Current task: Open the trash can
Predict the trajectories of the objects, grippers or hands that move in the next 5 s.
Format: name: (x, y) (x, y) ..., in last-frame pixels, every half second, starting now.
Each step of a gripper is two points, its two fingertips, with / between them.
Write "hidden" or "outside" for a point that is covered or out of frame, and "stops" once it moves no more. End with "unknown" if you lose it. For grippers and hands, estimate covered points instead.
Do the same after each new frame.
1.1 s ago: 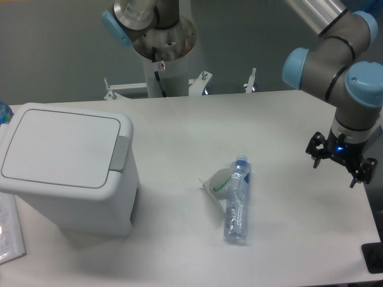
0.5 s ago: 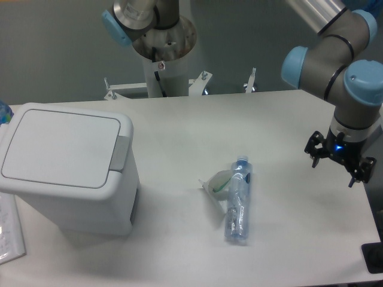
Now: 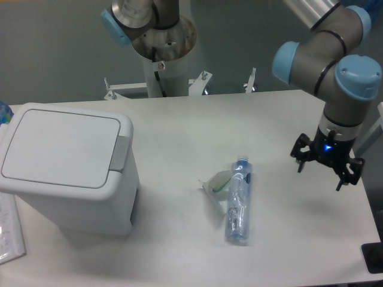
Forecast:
gripper: (341, 185)/(306, 168) (299, 200)/(259, 188) (237, 200)/(195, 189) (194, 181)/(147, 163) (161, 169)/(119, 150) (167, 175)/(124, 158) (171, 176)/(129, 160) (169, 177)/(128, 161) (162, 174)/(120, 157) (157, 174)/(114, 158) (157, 173)/(114, 157)

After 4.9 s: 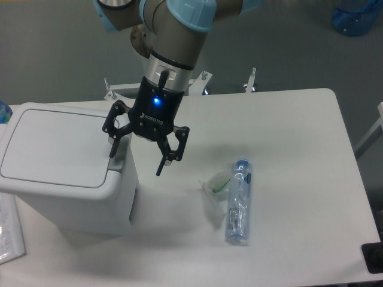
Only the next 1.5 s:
white trash can lid: (60, 148) (40, 136) (19, 124) (11, 121)
gripper: (157, 173)/(114, 156) (164, 176)/(122, 161) (165, 175)/(123, 160) (168, 173)/(125, 158)

